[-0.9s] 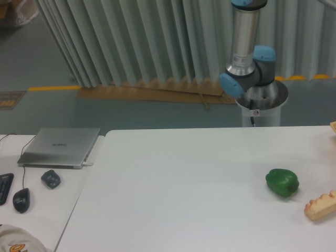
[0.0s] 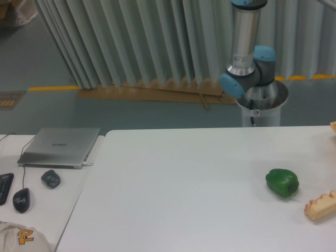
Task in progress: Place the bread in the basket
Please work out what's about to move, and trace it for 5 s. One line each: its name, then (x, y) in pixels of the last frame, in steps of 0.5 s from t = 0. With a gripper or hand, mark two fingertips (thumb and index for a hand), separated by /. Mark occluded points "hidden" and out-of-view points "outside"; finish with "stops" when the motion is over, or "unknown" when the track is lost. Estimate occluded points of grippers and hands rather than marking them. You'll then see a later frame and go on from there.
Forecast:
ridged bread loaf: (322, 205) (322, 205) (322, 205) (322, 205) (322, 205) (323, 207) (324, 209) (323, 208) (322, 207) (327, 205) (332, 194)
green bell pepper: (282, 183) (282, 183) (282, 183) (282, 183) (282, 183) (263, 170) stops
gripper: outside outside outside outside outside/(306, 170) (324, 205)/(302, 186) (335, 210)/(310, 192) outside/(314, 189) outside/(316, 197) outside outside

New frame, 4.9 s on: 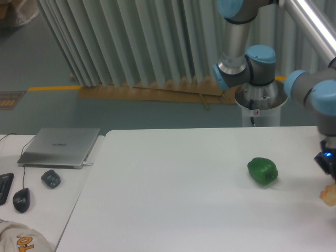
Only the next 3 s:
human hand: outside outside outside outside (1, 194)/(3, 186) (5, 191)/(12, 185) (7, 190)/(16, 185)

